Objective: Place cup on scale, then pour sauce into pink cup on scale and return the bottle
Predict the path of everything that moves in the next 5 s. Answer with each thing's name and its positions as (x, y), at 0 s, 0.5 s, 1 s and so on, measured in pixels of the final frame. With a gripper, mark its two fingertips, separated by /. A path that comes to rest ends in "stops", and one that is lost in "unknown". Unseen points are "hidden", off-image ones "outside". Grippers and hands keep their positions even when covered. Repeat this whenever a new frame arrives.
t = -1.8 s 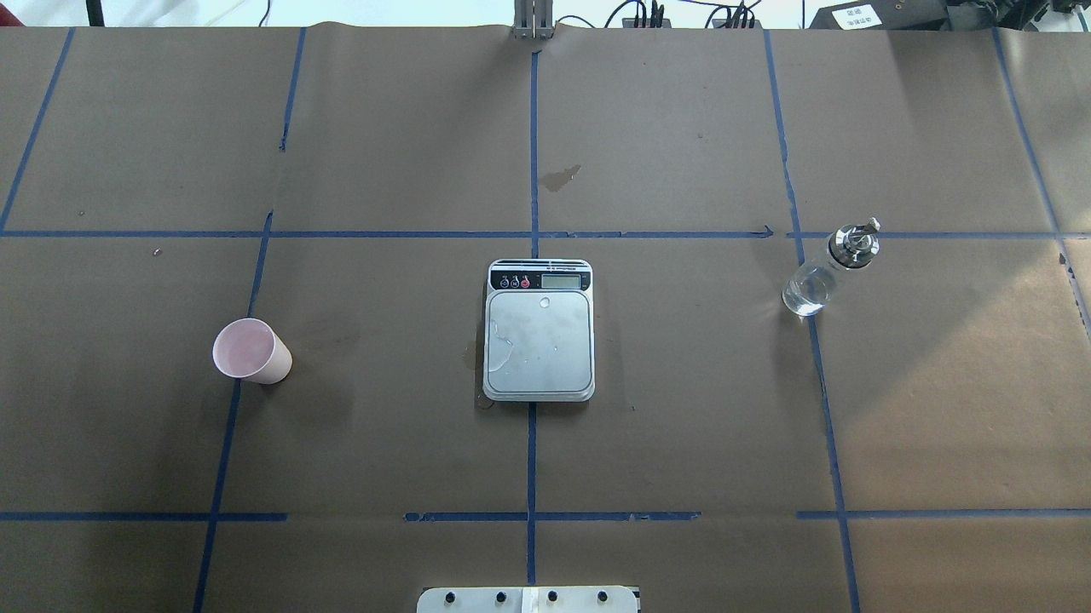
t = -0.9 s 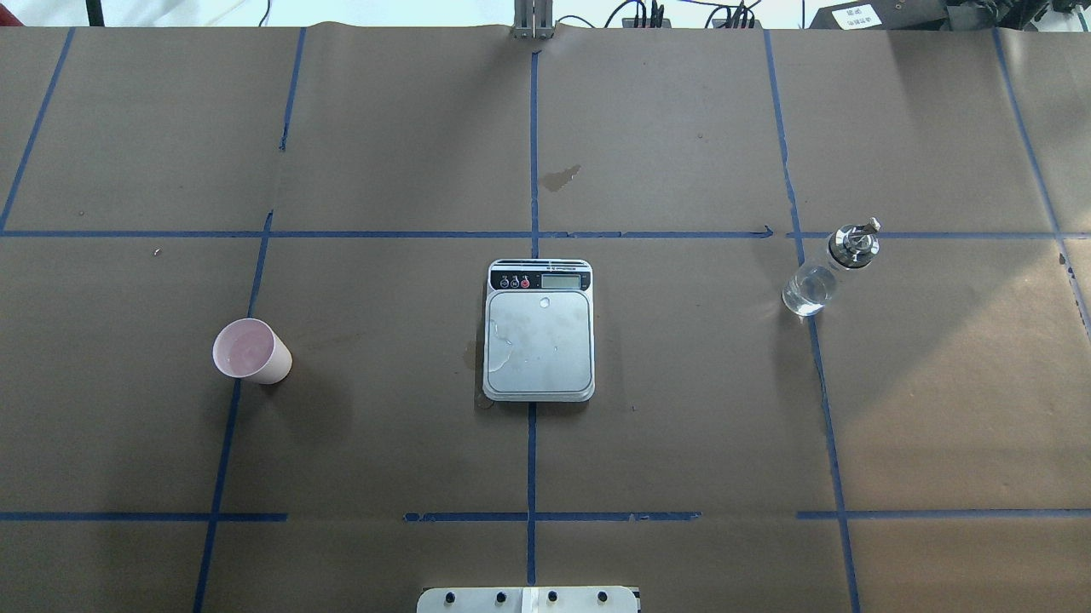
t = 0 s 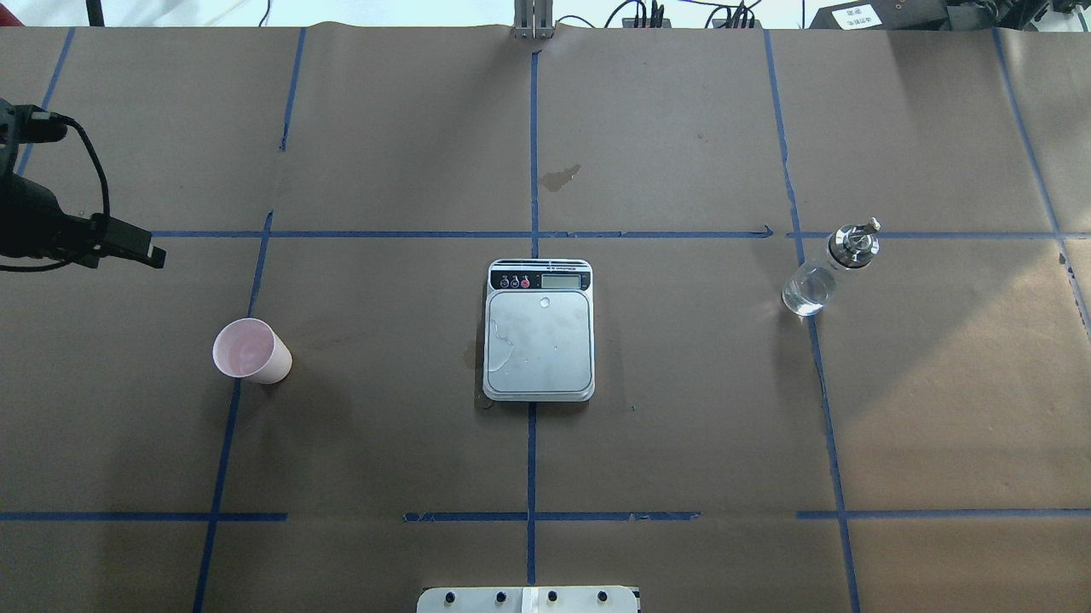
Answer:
pink cup: (252, 351) (252, 351) (252, 351) (252, 351) (255, 331) (342, 267) (514, 275) (534, 301) (541, 313) stops
robot's left gripper: (99, 259)/(161, 260) (164, 329)/(229, 319) (184, 359)/(248, 348) (206, 367)/(248, 361) (223, 343)/(225, 342) (309, 267)/(312, 267) (487, 292)/(489, 290) (518, 323)/(520, 321) (506, 341)/(524, 330) (461, 318)/(528, 279) (345, 209)/(422, 170)
robot's right gripper: outside outside outside outside outside outside outside outside outside outside (1065, 181)/outside

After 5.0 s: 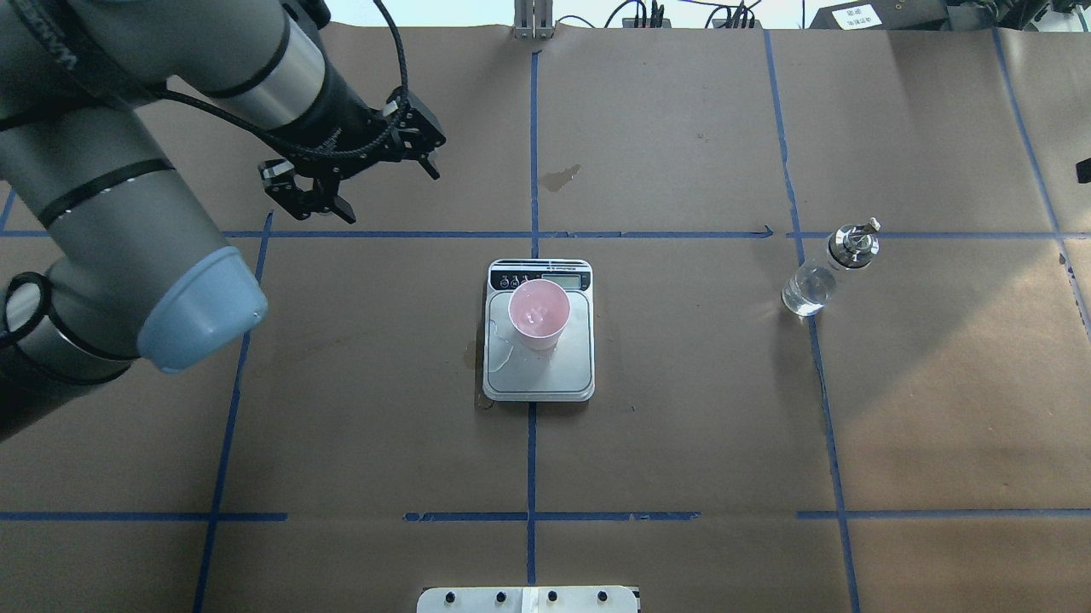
clear glass bottle with metal spout: (829, 272) (829, 272) (829, 272) (829, 272) (829, 272) (829, 272) (825, 270) (816, 259) (793, 225) (765, 199) (730, 191)
robot's left gripper: (352, 212)/(428, 174) (170, 129)/(256, 108) outside/(63, 61) outside/(25, 68) outside/(29, 68) outside/(32, 67) outside/(33, 66) outside/(33, 67) outside/(4, 85) outside outside
robot's right gripper: (1073, 179)/outside (935, 231)/(1013, 242) (846, 282)/(919, 290) (808, 291)/(875, 294) (780, 286)/(846, 287) (787, 283)/(853, 283) (792, 272)/(857, 272) (787, 251)/(833, 248) (765, 223)/(813, 208) (732, 193)/(779, 167) (713, 184)/(756, 151)

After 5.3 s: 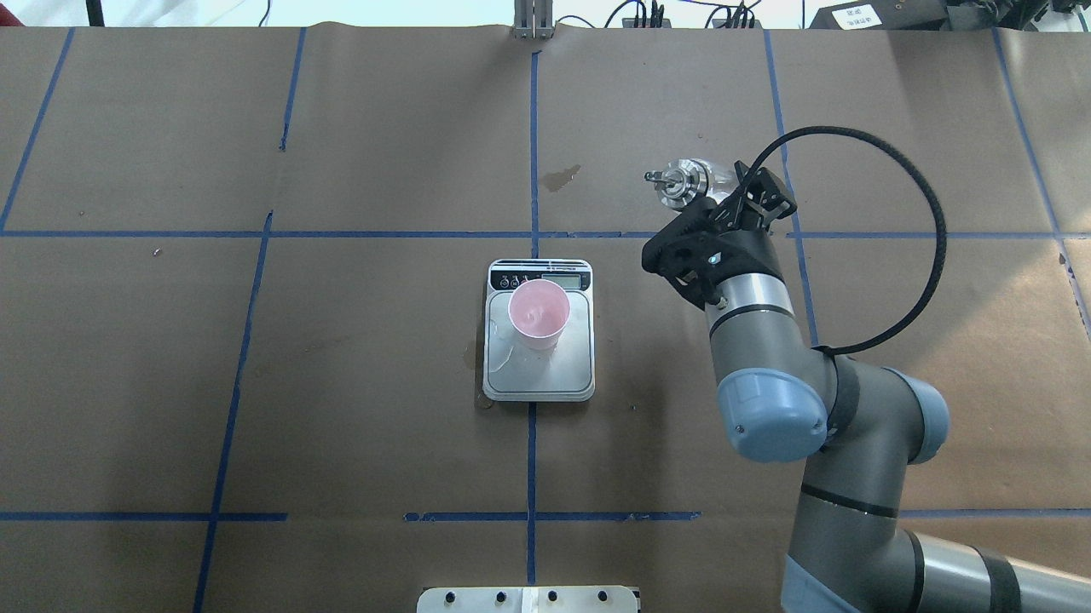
clear glass bottle with metal spout: (711, 187) (699, 218) (700, 242) (685, 230) (672, 222) (669, 219) (677, 223) (683, 232) (669, 244) (645, 248) (655, 243)
robot's right gripper: (698, 204)/(737, 171) (687, 243)/(719, 211) (695, 245)/(716, 214) (685, 229)/(692, 197) (679, 221)/(670, 192) (680, 214)/(662, 187) (686, 221)/(675, 194) (686, 233)/(686, 205) (667, 243)/(680, 213) (633, 250)/(665, 221) (619, 250)/(668, 231)

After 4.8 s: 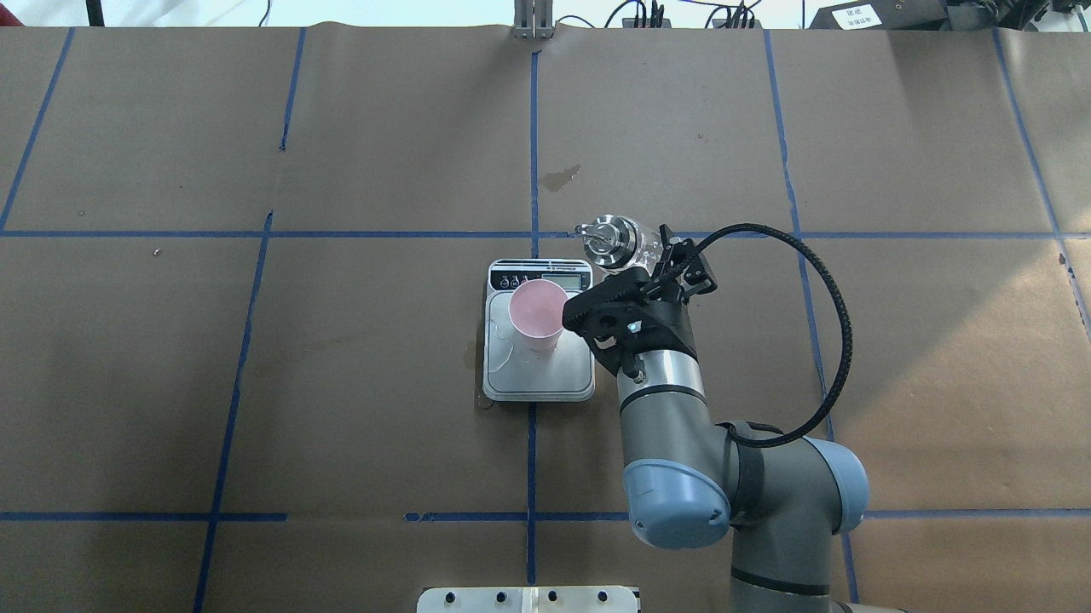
clear glass bottle with metal spout: (634, 252) (697, 225) (740, 239) (780, 260) (820, 281) (829, 286) stops
robot's right gripper: (618, 255)/(663, 231) (658, 236)/(710, 227) (749, 261)/(794, 257) (787, 279)/(830, 275) (797, 280)/(842, 274) (799, 282)/(844, 274) (794, 282)/(840, 274) (792, 288)/(856, 277) (793, 319)/(854, 306) (801, 368)/(868, 353) (855, 360)/(935, 352)

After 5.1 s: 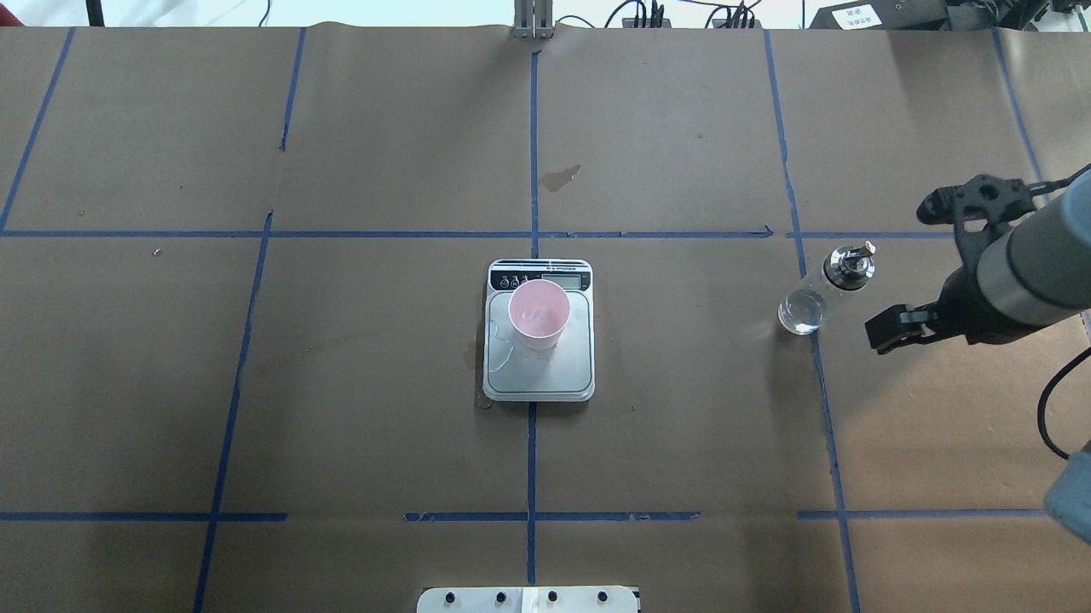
robot's right gripper: (877, 348)/(958, 338) (1017, 275)/outside outside outside outside outside outside stops

